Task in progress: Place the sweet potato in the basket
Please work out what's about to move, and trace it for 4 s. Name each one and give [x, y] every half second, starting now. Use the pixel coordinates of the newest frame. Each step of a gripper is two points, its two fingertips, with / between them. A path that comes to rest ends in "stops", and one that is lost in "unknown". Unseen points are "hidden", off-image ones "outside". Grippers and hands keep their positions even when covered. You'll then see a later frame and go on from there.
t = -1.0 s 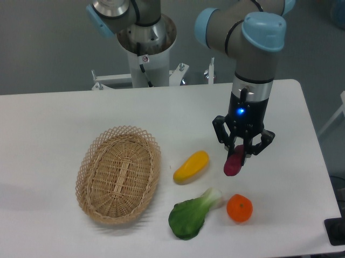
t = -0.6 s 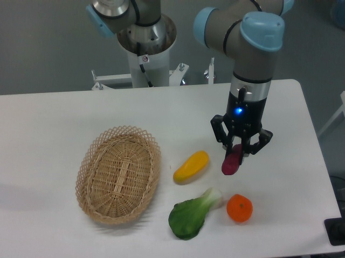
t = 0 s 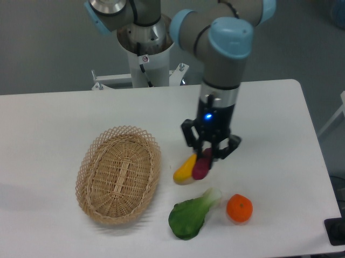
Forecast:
purple sweet potato: [203, 164] [145, 176] [123, 176] [119, 173] stops
gripper: [211, 166]/[200, 161] [150, 176]/[139, 172] [128, 179]/[120, 176] [119, 176]/[112, 171] [123, 180]/[105, 167] [124, 191]/[100, 177] [180, 189]/[149, 178] [246, 160]/[213, 148] [283, 136]/[250, 121]

